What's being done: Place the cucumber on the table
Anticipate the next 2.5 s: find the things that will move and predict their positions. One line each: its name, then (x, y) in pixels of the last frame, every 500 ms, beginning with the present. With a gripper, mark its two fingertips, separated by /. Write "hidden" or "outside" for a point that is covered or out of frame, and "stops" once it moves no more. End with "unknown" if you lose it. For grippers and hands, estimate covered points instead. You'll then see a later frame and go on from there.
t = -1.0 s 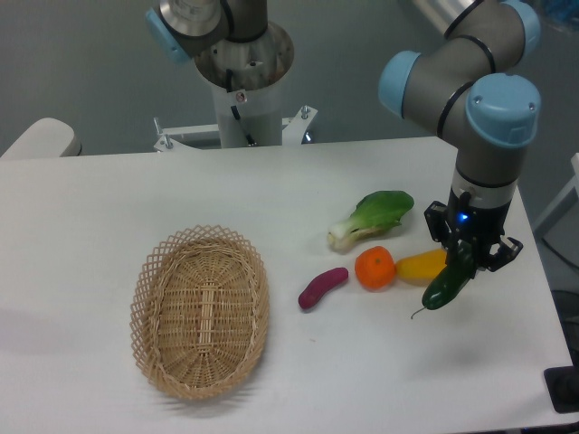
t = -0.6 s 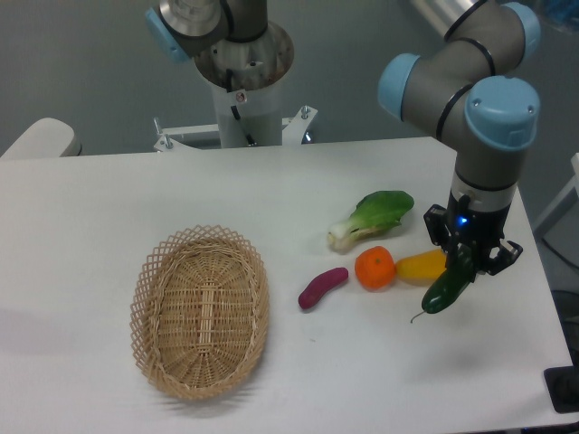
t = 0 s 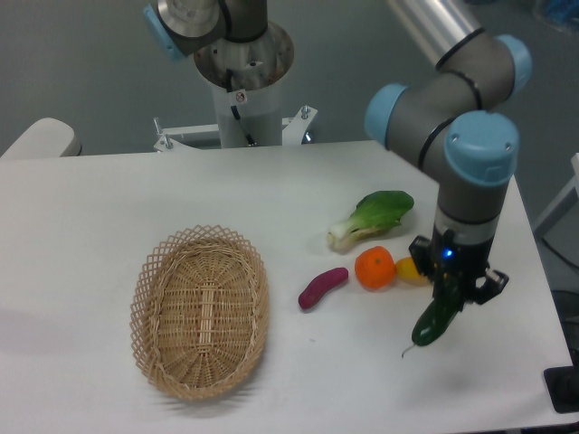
dark green cucumber: (441, 309) (404, 357) (372, 361) (368, 358) stops
gripper: (457, 302)/(443, 295) (421, 350)/(406, 344) (383, 353)/(369, 349) (373, 348)/(359, 343) (401, 352)/(351, 336) (443, 346)/(385, 333)

